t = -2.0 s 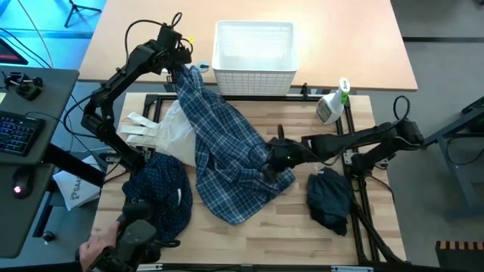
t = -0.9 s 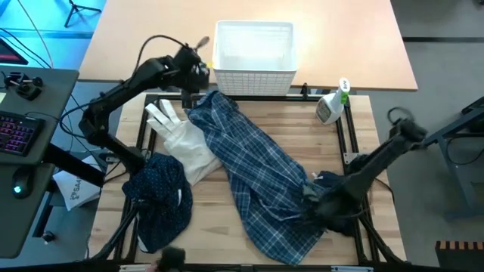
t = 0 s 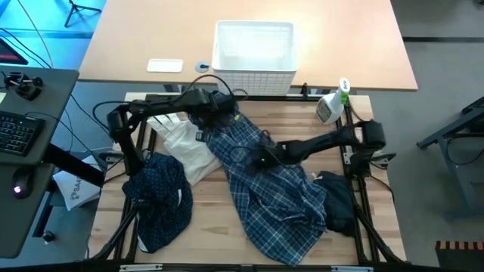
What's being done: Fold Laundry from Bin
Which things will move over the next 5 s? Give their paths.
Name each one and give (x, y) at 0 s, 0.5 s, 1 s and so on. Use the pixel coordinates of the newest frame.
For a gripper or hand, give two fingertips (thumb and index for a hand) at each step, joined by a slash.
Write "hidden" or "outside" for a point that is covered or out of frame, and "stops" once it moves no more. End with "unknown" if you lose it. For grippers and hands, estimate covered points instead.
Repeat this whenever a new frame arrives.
blue plaid shirt: (262, 182) (260, 184) (260, 184) (260, 184) (260, 184) (256, 182) (256, 181) (255, 182) (254, 182) (254, 182) (252, 186)
robot's left gripper: (208, 120)/(208, 125) (200, 118)/(200, 119) (196, 139)/(194, 144) (200, 133)/(197, 139) (204, 126)/(202, 131) (176, 140)/(176, 140) (180, 152)/(180, 153) (202, 161)/(201, 163) (212, 159)/(206, 169) (209, 167)/(207, 171) (180, 173)/(180, 173)
robot's right gripper: (249, 167)/(253, 165) (226, 176)/(226, 176) (231, 177)/(231, 177) (233, 178)/(233, 178) (233, 178)/(233, 178) (238, 196)/(238, 196) (236, 191)/(236, 191) (227, 172)/(227, 172) (226, 164)/(226, 164) (226, 166)/(226, 166) (225, 179)/(225, 179)

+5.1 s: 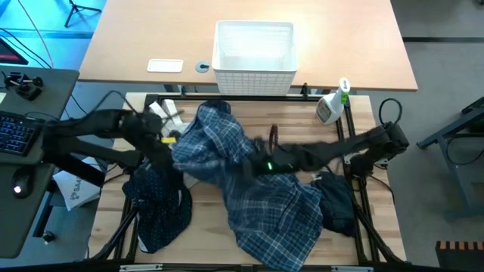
blue plaid shirt: (252, 187) (247, 187) (247, 187) (241, 188) (237, 189) (237, 189) (241, 187) (244, 184) (244, 181) stops
robot's left gripper: (178, 170)/(178, 170) (177, 148)/(177, 148) (177, 148)/(177, 148) (179, 136)/(179, 136) (180, 129)/(180, 129) (181, 128)/(181, 128) (181, 125)/(181, 125) (190, 98)/(190, 98) (196, 100)/(196, 100) (207, 104)/(207, 104) (204, 103)/(204, 106)
robot's right gripper: (225, 166)/(225, 166) (207, 171)/(208, 171) (224, 169)/(225, 169) (201, 190)/(201, 190) (226, 237)/(230, 230) outside outside/(260, 269) outside (286, 270)/(286, 270) (304, 239)/(304, 239) (308, 238)/(311, 236)

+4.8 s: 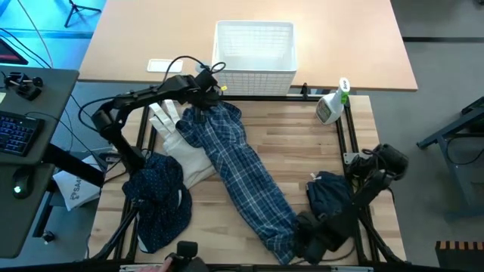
human hand: (171, 258)/(156, 267) (157, 264)/(151, 269) outside outside (146, 264)/(137, 267) (139, 255)/(125, 262) (139, 253)/(128, 261) (139, 260)/(132, 267) outside (155, 259)/(149, 267) outside
robot's left gripper: (207, 105)/(207, 105) (197, 98)/(198, 105) (177, 115)/(179, 123) (190, 120)/(190, 123) (192, 87)/(192, 87) (190, 93)/(190, 94) (188, 83)/(190, 90) (206, 97)/(207, 103) (204, 102)/(205, 105) (201, 89)/(201, 89) (200, 97)/(203, 100)
robot's right gripper: (302, 237)/(303, 237) (305, 234)/(310, 229) (284, 200)/(289, 194) (271, 200)/(274, 193) (261, 209)/(262, 204) (276, 227)/(276, 225) (281, 226)/(282, 224) (269, 194)/(270, 193) (255, 173)/(255, 172) (253, 171)/(253, 170) (254, 167)/(255, 165)

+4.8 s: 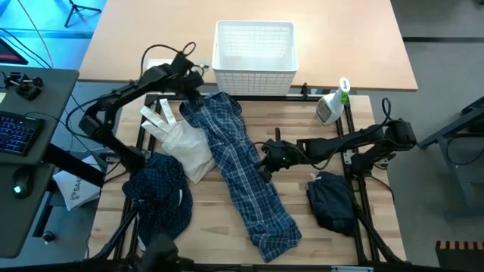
robot's left gripper: (201, 97)/(202, 98) (204, 115)/(205, 116) (210, 94)/(210, 94) (199, 92)/(199, 94) (196, 75)/(199, 81) (213, 108)/(214, 115) (236, 221)/(238, 224) (254, 248)/(257, 249) (269, 238)/(269, 238) (269, 261)/(269, 261) outside
robot's right gripper: (254, 167)/(255, 166) (254, 170)/(255, 168) (253, 176)/(254, 174) (245, 178)/(247, 174) (249, 191)/(250, 186) (272, 181)/(274, 175) (298, 214)/(297, 208) (307, 227)/(305, 221) (312, 232)/(310, 226) (308, 226)/(306, 220) (307, 226)/(305, 220)

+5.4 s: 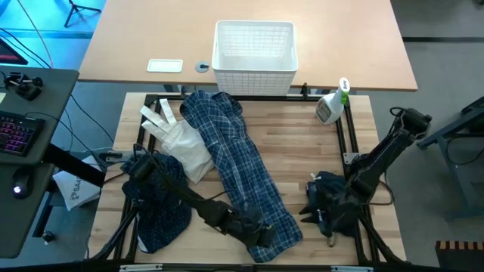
robot's left gripper: (262, 241)/(267, 243) (252, 244)/(259, 246) (279, 238)/(281, 239) (269, 233)/(270, 234) (257, 228)/(258, 229) (247, 234)/(248, 234) (269, 224)/(270, 225) (270, 223)/(270, 223) (264, 229)/(264, 229) (259, 209)/(259, 209) (232, 218)/(232, 218)
robot's right gripper: (300, 221)/(299, 215) (294, 228)/(295, 218) (286, 231)/(285, 230) (298, 212)/(298, 211) (304, 213)/(304, 205) (303, 216)/(303, 209) (303, 220)/(304, 212) (310, 231)/(305, 222) (298, 240)/(289, 228) (285, 226)/(285, 225) (289, 245)/(289, 245)

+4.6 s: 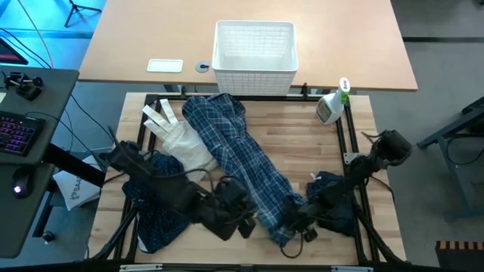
blue plaid shirt: (244, 169) (244, 184) (247, 181) (241, 154) (236, 145) (235, 143) (235, 142) (234, 145) (235, 145) (241, 148) (251, 157)
white tote bag: (187, 145) (191, 147) (197, 150) (197, 150) (197, 150) (197, 150) (197, 150) (197, 150) (197, 150) (199, 149) (204, 148)
robot's left gripper: (254, 206)/(254, 206) (227, 222)/(227, 222) (216, 227)/(216, 227) (206, 178)/(206, 178) (199, 141)/(199, 141) (189, 133)/(189, 133) (181, 138)/(181, 138) (182, 142)/(182, 142) (180, 149)/(180, 149) (191, 153)/(191, 153) (211, 156)/(211, 156)
robot's right gripper: (287, 227)/(287, 226) (288, 252)/(288, 252) (268, 232)/(268, 232) (234, 123)/(234, 123) (224, 109)/(224, 107) (231, 93)/(235, 85) (231, 131)/(232, 125) (208, 148)/(208, 146) (240, 147)/(241, 146) (257, 172)/(257, 172) (271, 192)/(271, 192)

